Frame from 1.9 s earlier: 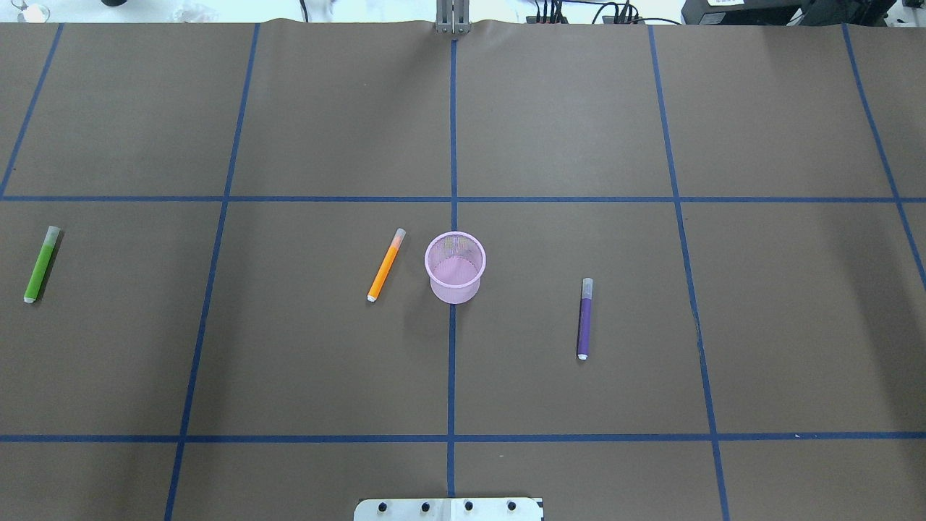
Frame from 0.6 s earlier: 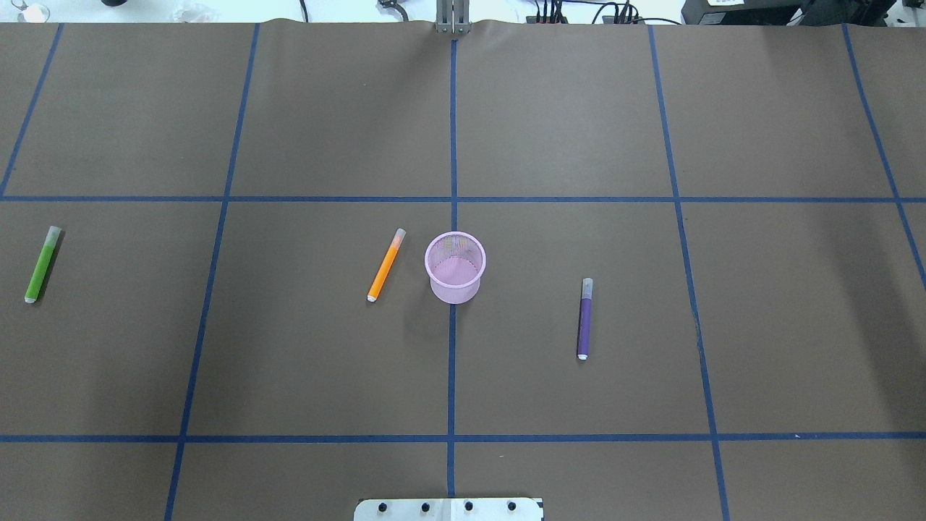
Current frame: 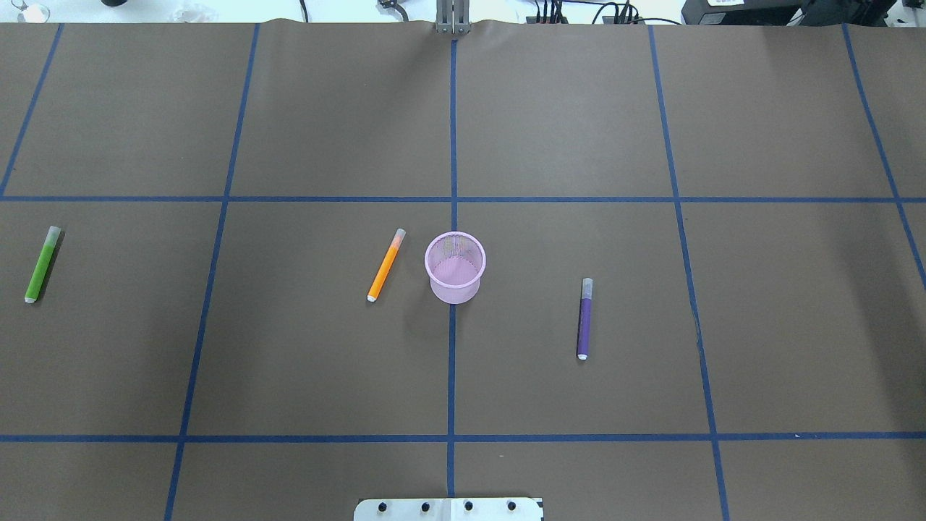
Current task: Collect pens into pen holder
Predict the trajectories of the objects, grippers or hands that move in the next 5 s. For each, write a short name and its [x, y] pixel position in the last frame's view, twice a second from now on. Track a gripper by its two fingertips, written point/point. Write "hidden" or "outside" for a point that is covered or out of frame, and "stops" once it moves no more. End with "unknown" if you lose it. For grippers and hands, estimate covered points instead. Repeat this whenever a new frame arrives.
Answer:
yellow highlighter pen: hidden hidden hidden hidden hidden hidden hidden [752, 195] [660, 194] [543, 201] [488, 216]
robot's right gripper: outside outside outside outside outside outside [919, 246]/outside [805, 189]/[813, 187] [652, 169]/[658, 166] [508, 185]/[516, 181] [462, 196]/[472, 193]

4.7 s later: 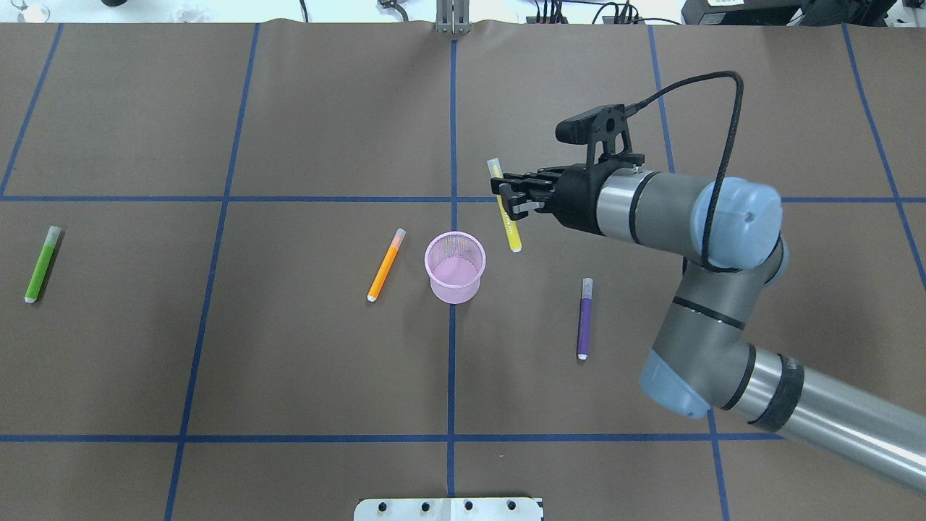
yellow highlighter pen: [505, 205] [477, 223] [456, 245] [453, 260] stops
robot's left gripper: outside outside outside outside outside outside/[23, 218] outside/[45, 234] [26, 228]/[66, 238] [46, 238]/[66, 244] [46, 242]/[64, 247] [48, 246]/[58, 249]
robot's right gripper: [479, 185]/[488, 182] [457, 205]/[467, 202] [449, 217]/[459, 214] [434, 226]/[485, 213] [473, 191]/[531, 181] [580, 149]/[639, 149] [708, 113]/[767, 105] [793, 111]/[848, 98] stops

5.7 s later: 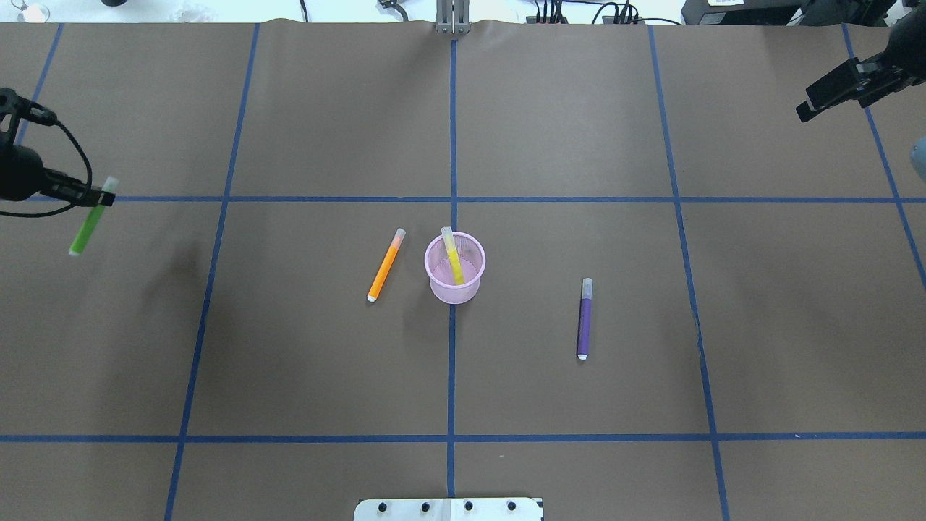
green highlighter pen: [93, 216] [142, 175] [372, 176] [450, 196] [459, 212] [459, 239] [457, 258] stops
robot's left gripper: [104, 201]/[111, 204] [213, 137]/[219, 141] [373, 150]/[379, 155] [453, 168]/[460, 174] [468, 185]/[475, 191] [469, 199]/[481, 210] [452, 198]/[488, 230] [373, 173]/[412, 202] [190, 121]/[237, 142] [36, 103]/[88, 126] outside/[42, 135]
robot's right gripper: [802, 115]/[857, 102] [802, 116]/[858, 103] [802, 115]/[858, 102] [801, 114]/[857, 100] [799, 113]/[855, 99] [799, 113]/[855, 99] [794, 110]/[850, 98] [759, 121]/[818, 118] [673, 166]/[734, 172] [606, 234]/[664, 245] [571, 282]/[618, 289]

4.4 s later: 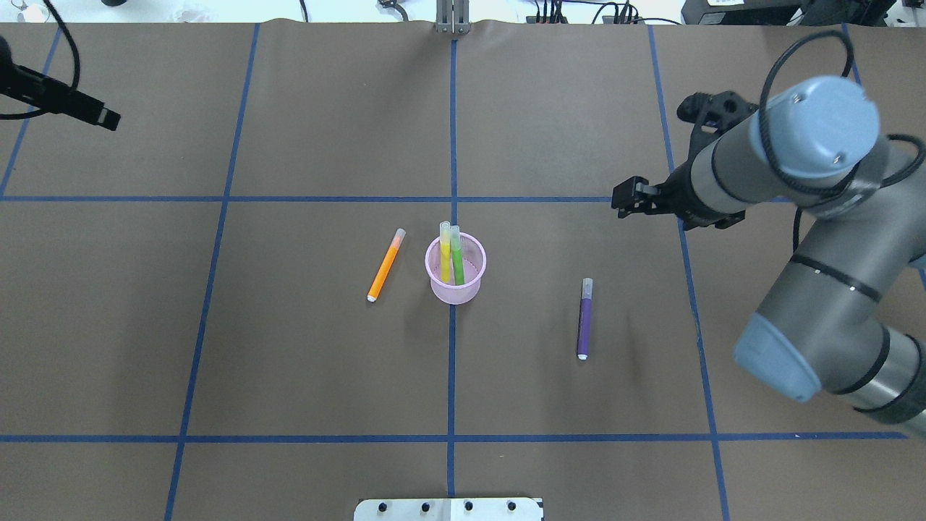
purple highlighter pen: [584, 318] [584, 318] [584, 318] [580, 308] [574, 296] [562, 266] [531, 226] [499, 199] [478, 222] [463, 258] [463, 259]
robot's left gripper: [51, 102]/[103, 124] outside/[45, 134] outside/[31, 144] outside/[26, 150] outside/[27, 150] outside/[30, 152] outside/[34, 153] outside/[36, 156] outside/[37, 156] outside/[41, 155] [85, 157]/[132, 182]
robot's right gripper: [614, 224]/[673, 235] [571, 278]/[621, 286] [574, 301]/[612, 306] [575, 310]/[597, 312] [578, 306]/[588, 308] [558, 258]/[569, 261] [524, 197]/[534, 201] [491, 196]/[501, 200] [479, 214]/[490, 218] [454, 213]/[506, 232] [486, 195]/[543, 216]

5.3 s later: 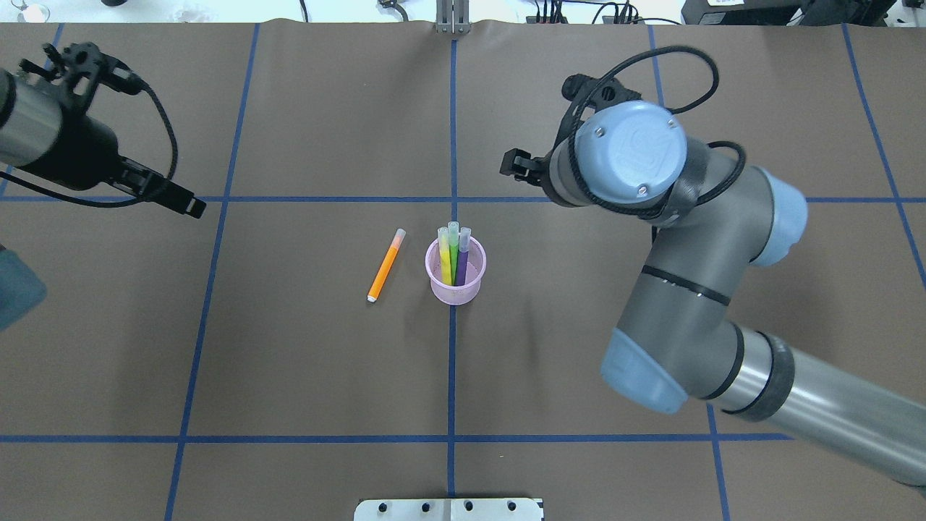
orange highlighter pen: [386, 265] [386, 265] [386, 265] [386, 265] [386, 265] [386, 265] [386, 265] [389, 261] [395, 251] [401, 240] [430, 224]
robot's left gripper: [154, 185]/[200, 208] [252, 206]/[300, 221] [333, 222]/[379, 232] [366, 226]/[409, 239] [380, 240]/[407, 252] [389, 248]/[410, 258] [388, 251]/[406, 259] [389, 252]/[403, 258] [390, 253]/[402, 258] [403, 233]/[412, 236] [437, 200]/[446, 204]
robot's right gripper: [522, 174]/[580, 192] [617, 137]/[678, 144] [724, 117]/[783, 116] [805, 112]/[863, 108] [844, 119]/[901, 111] [864, 121]/[921, 113] [866, 123]/[923, 115] [866, 123]/[923, 115] [865, 122]/[922, 114] stops

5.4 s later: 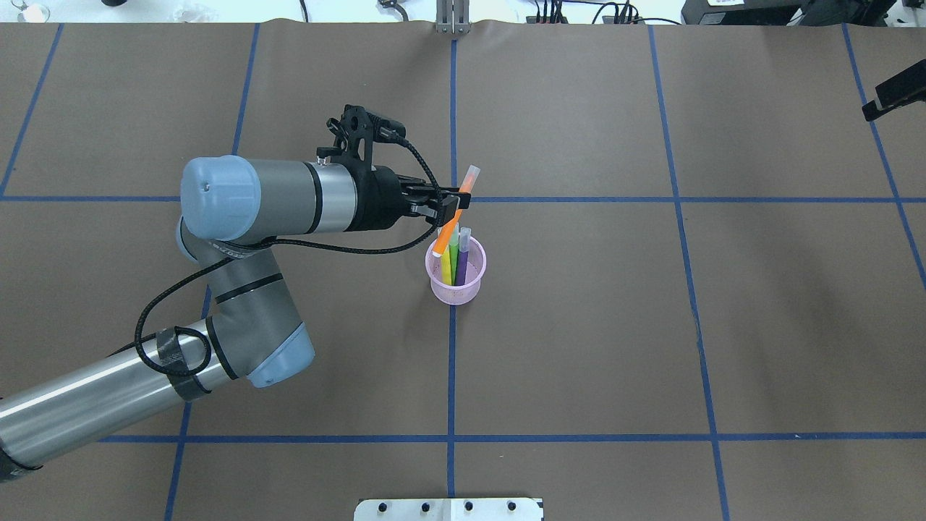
orange highlighter pen: [456, 211] [461, 218] [465, 229] [469, 261] stops
robot's left gripper: [462, 196]/[469, 199] [470, 201]/[475, 206] [473, 213]/[479, 218] [476, 218]/[483, 224] [472, 215]/[486, 227] [443, 197]/[473, 217] [362, 150]/[396, 168] [200, 114]/[229, 132] [46, 94]/[77, 118] outside outside
robot's right gripper: [868, 115]/[925, 106] [870, 113]/outside [870, 113]/outside [870, 113]/outside [871, 113]/outside [902, 110]/outside outside outside outside stops

